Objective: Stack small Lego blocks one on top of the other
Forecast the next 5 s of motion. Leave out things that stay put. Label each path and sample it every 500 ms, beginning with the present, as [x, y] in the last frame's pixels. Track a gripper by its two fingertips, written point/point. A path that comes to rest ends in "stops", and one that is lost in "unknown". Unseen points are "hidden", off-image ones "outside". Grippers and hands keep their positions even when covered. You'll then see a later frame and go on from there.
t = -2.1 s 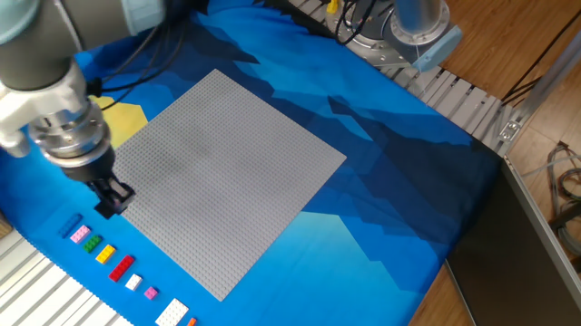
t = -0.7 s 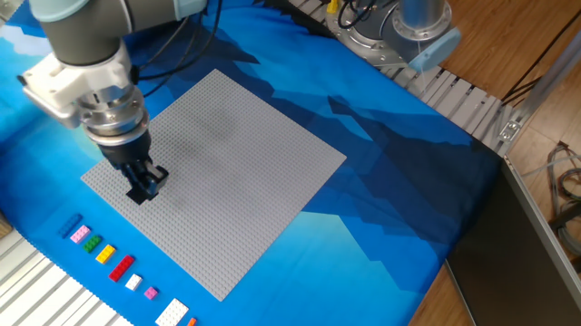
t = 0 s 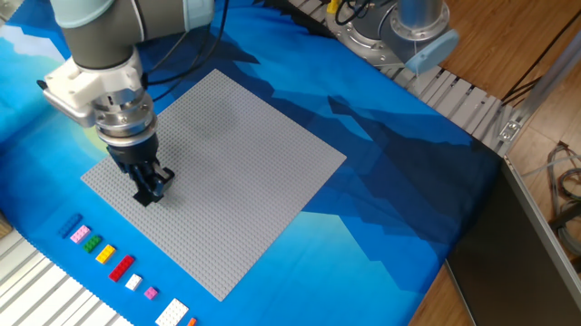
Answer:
black Lego plate: [151, 192] [153, 198] [156, 201] stops
gripper: [156, 197]/[147, 191] [158, 203]/[148, 197] [163, 207]/[146, 197] [165, 208]/[147, 197] [162, 204]/[147, 195] [157, 197]/[149, 191] stops

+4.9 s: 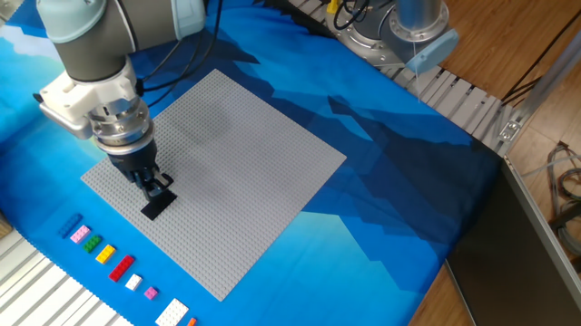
gripper: [154, 198]/[153, 198] [152, 201]/[152, 201] [151, 205]/[151, 205] [150, 210]/[149, 210] [151, 210]/[151, 210] [153, 206]/[153, 206] [150, 209]/[150, 208] [150, 209]/[150, 208] [155, 207]/[155, 207] [161, 201]/[161, 201] [166, 197]/[166, 197]

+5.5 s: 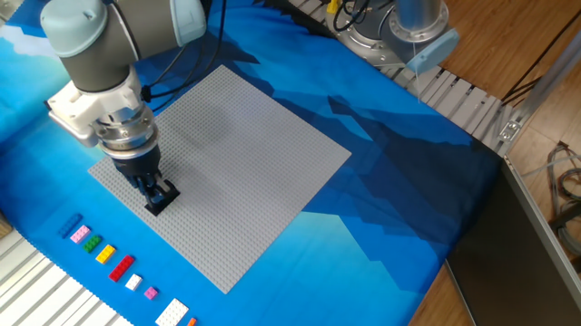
black Lego plate: [163, 200] [167, 193] [170, 187] stops

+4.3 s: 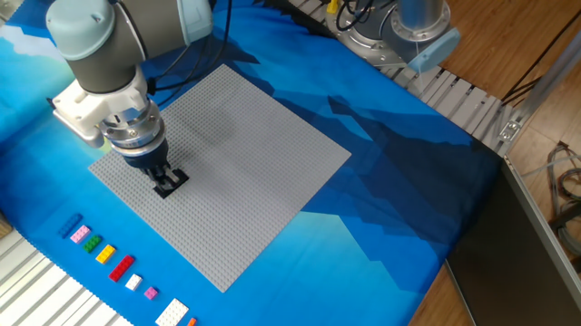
gripper: [165, 189]/[165, 189] [165, 196]/[165, 196] [166, 199]/[166, 198] [168, 189]/[168, 189] [169, 183]/[169, 183] [178, 186]/[178, 186] [184, 192]/[183, 191] [183, 195]/[183, 195] [183, 195]/[183, 195] [180, 196]/[180, 195] [179, 196]/[178, 196]

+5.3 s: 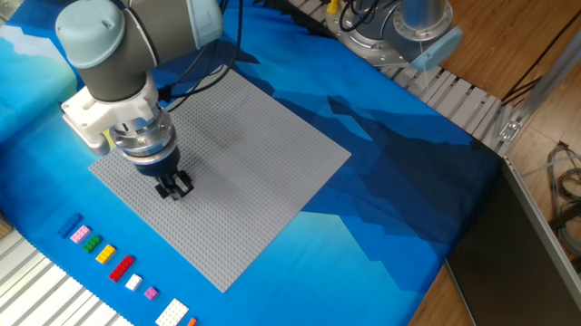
gripper: [177, 196]/[177, 195] [175, 197]/[175, 197] [178, 196]/[177, 195] [184, 193]/[184, 193] [188, 189]/[188, 189] [187, 187]/[187, 187] [185, 185]/[185, 185] [184, 184]/[184, 184] [184, 186]/[183, 185] [181, 187]/[181, 187] [177, 189]/[176, 189]

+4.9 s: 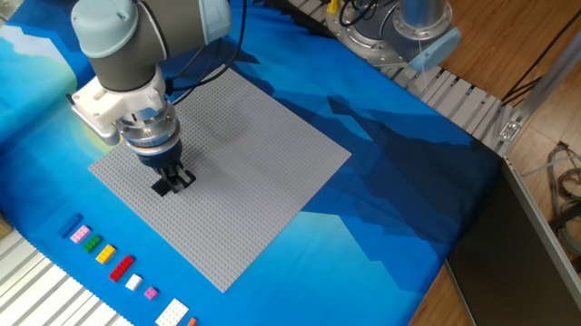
gripper: [177, 189]/[177, 188] [176, 190]/[176, 189] [176, 189]/[175, 188] [174, 185]/[174, 184] [172, 180]/[172, 179] [171, 174]/[171, 173] [169, 171]/[169, 171] [167, 169]/[167, 169] stops

